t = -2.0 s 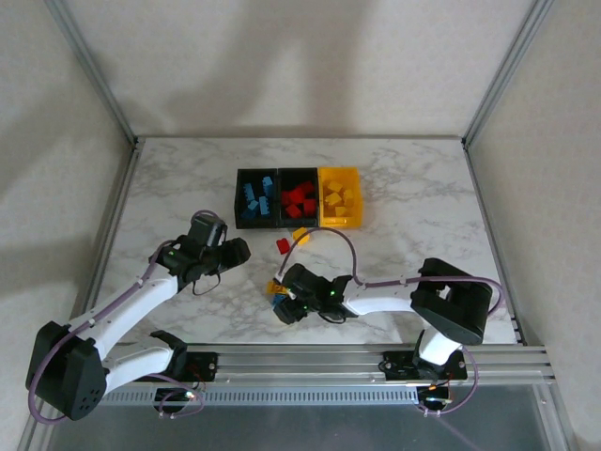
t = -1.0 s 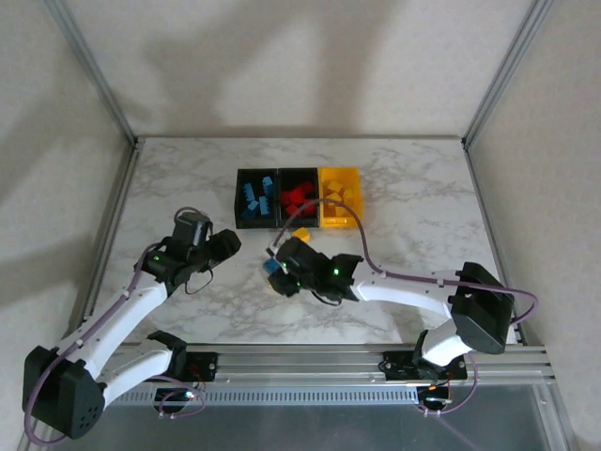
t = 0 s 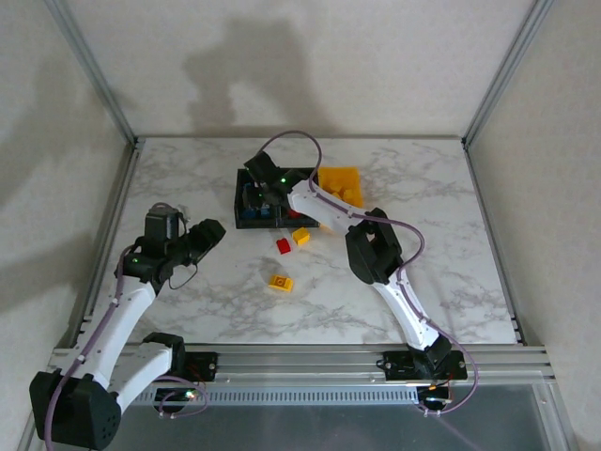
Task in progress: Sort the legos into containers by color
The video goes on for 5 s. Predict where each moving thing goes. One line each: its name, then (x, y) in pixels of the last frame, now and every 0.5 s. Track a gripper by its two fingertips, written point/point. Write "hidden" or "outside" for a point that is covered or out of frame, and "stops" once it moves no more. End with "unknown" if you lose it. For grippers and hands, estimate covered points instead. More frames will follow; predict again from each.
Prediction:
robot's left gripper: (209, 243)/(221, 230) (210, 243)/(222, 231) (222, 252)/(237, 242) (254, 269)/(276, 266) (271, 271)/(297, 274) (270, 278)/(294, 282) (275, 274)/(294, 278) (312, 221)/(330, 222) (329, 187)/(346, 186) stops
robot's right gripper: (251, 200)/(261, 199) (249, 198)/(264, 197) (277, 212)/(297, 211) (323, 259)/(343, 259) (348, 275)/(367, 280) (352, 278)/(371, 283) (352, 278)/(371, 284) (356, 271)/(374, 278) (358, 265)/(376, 272) stops

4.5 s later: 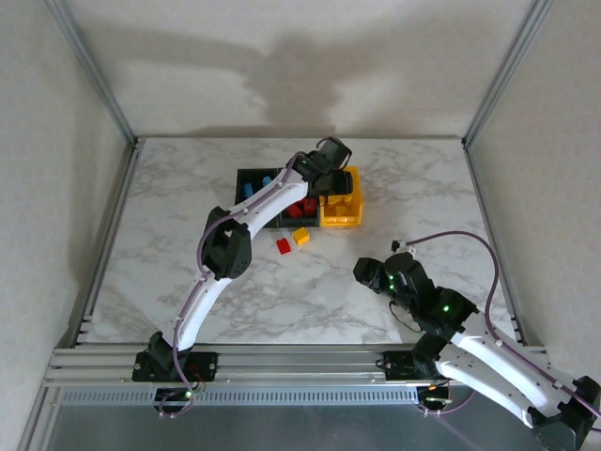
robot's left gripper: (330, 188)/(347, 187) (330, 190)/(350, 189) (330, 191)/(352, 189) (322, 194)/(344, 193) (258, 235)/(282, 231) (232, 241)/(255, 233) (229, 242)/(252, 234) (230, 244)/(252, 235) (233, 243)/(255, 234) (243, 243)/(264, 234) (245, 246)/(267, 238)
robot's right gripper: (359, 264)/(377, 271) (360, 263)/(378, 271) (360, 263)/(378, 271) (356, 265)/(374, 271) (324, 256)/(345, 258) (295, 239)/(316, 237) (290, 236)/(311, 234) (292, 234)/(305, 232) (302, 231)/(314, 229) (332, 199)/(343, 200) (331, 194)/(348, 196)

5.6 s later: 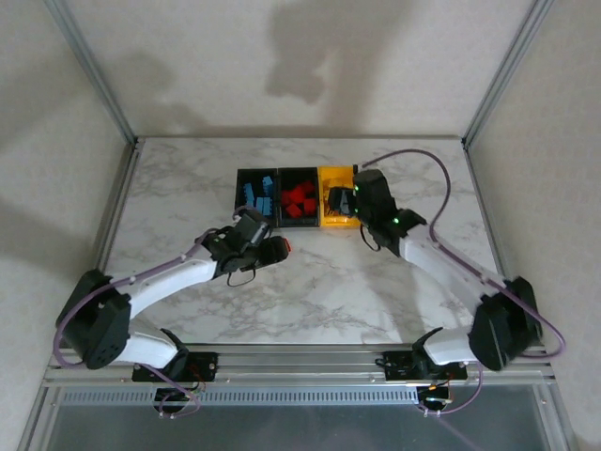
red lego brick: (283, 246) hidden hidden hidden hidden (297, 197) stops
robot's left gripper: (259, 257)/(281, 250) (277, 247)/(297, 242) (276, 247)/(294, 243) (280, 248)/(289, 246) (288, 208)/(297, 207) (296, 190)/(304, 189) (293, 191)/(311, 188) (235, 193)/(268, 184) (158, 209)/(192, 192) (138, 230)/(170, 212) (150, 233)/(181, 217)
robot's right gripper: (335, 194)/(355, 195) (353, 239)/(371, 241) (355, 244)/(372, 247) (352, 247)/(369, 249) (348, 249)/(364, 251) (350, 249)/(366, 251) (351, 251)/(368, 254) (348, 222)/(381, 228) (382, 200)/(417, 209) (432, 203)/(467, 220) (417, 226)/(450, 239)

